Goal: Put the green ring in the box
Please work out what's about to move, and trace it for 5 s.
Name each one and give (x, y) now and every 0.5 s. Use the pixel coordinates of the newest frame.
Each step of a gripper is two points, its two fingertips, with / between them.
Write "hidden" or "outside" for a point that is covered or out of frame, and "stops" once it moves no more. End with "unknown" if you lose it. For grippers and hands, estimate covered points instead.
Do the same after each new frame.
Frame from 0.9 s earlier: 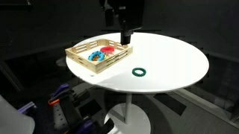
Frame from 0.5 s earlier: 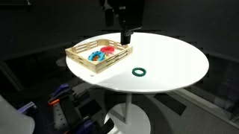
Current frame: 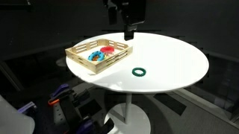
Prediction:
gripper: (127, 40)/(113, 27) (137, 29)/(124, 20) (145, 38)/(132, 31) (146, 54)/(135, 47) (148, 55)/(136, 47) (146, 54)/(135, 47) (146, 63)/(136, 55) (147, 69)/(138, 61) (145, 74)/(137, 66) (143, 75)/(136, 67) (143, 76)/(136, 68)

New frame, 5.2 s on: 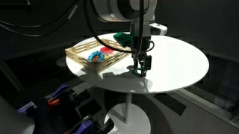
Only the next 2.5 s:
green ring: (139, 72) (139, 68) (134, 57) (127, 51) (120, 51) (113, 52)
gripper: (143, 77)/(136, 68) (143, 74)/(137, 68) (139, 60)/(134, 55) (128, 50)/(124, 44) (115, 49)/(111, 44) (110, 52)/(105, 45)

